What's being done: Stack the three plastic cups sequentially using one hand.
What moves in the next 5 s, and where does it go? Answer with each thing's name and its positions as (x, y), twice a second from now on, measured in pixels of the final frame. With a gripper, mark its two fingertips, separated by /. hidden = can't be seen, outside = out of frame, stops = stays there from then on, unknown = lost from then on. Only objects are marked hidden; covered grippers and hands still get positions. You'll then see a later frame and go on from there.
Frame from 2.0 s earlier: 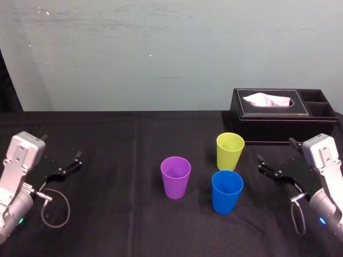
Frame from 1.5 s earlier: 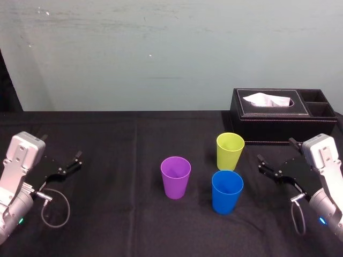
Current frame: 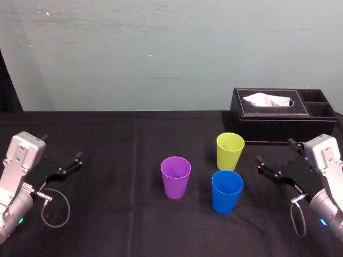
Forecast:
robot's right gripper: (259, 156)/(288, 141) (259, 170)/(288, 155) (247, 199)/(273, 181) (234, 204)/(260, 187) (223, 202)/(248, 185) (217, 201)/(241, 185) (215, 199)/(240, 184) (212, 198)/(236, 183) (208, 197)/(233, 182) stops

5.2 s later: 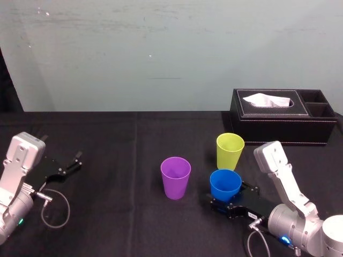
blue plastic cup: (225, 191) (225, 187) (223, 178) (217, 156) (206, 143) (195, 137) (188, 140) (182, 142) (180, 142) (196, 132) (196, 132)
robot's right gripper: (208, 195)/(228, 183) (210, 194)/(227, 184) (207, 182)/(225, 172) (200, 160)/(218, 150) (189, 146)/(207, 136) (178, 142)/(196, 131) (166, 143)/(184, 132) (162, 148)/(179, 136) (160, 150)/(178, 138) (180, 135)/(198, 124) (180, 135)/(198, 125)

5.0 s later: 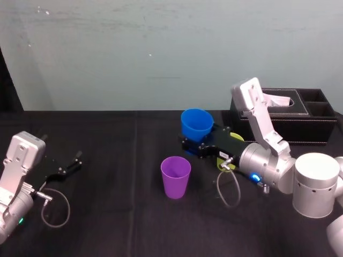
blue plastic cup: (196, 132) (185, 142) (179, 149) (177, 151) (176, 153) (175, 174) stops
robot's right gripper: (180, 135)/(198, 125) (170, 149)/(187, 138) (163, 154)/(181, 142) (162, 157)/(179, 145) (161, 158)/(178, 146) (158, 160)/(182, 143) (159, 160)/(183, 143) (188, 144)/(215, 132) (210, 159)/(238, 150) (220, 165)/(247, 157) (215, 161)/(243, 152)

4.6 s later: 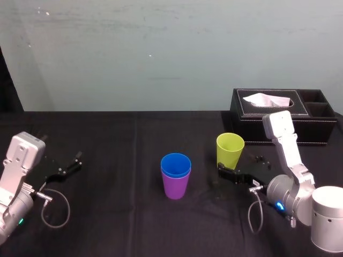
lime green plastic cup: (229, 152) (229, 152) (229, 152) (229, 152) (229, 152) (229, 152) (228, 149) (225, 142) (222, 135) (210, 135) (195, 137)
robot's right gripper: (220, 164)/(248, 157) (215, 161)/(242, 152) (217, 158)/(244, 150) (214, 157)/(241, 149) (216, 157)/(243, 149) (216, 156)/(243, 148) (217, 155)/(240, 149) (218, 154)/(237, 148) (210, 142)/(230, 132) (198, 139)/(217, 127) (181, 146)/(199, 133)

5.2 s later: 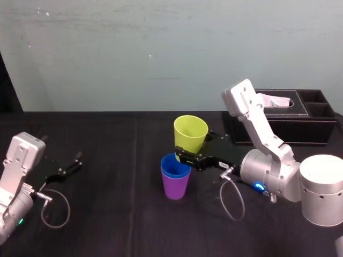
lime green plastic cup: (190, 138) (185, 141) (181, 143) (179, 147) (177, 152) (175, 157) (175, 163) (175, 169) stops
robot's right gripper: (177, 147)/(195, 135) (171, 152)/(190, 139) (169, 153)/(187, 140) (166, 154)/(184, 141) (164, 158)/(182, 145) (164, 161)/(181, 148) (161, 163)/(185, 145) (169, 152)/(195, 136) (199, 134)/(229, 124) (218, 148)/(249, 139) (221, 151)/(251, 143)

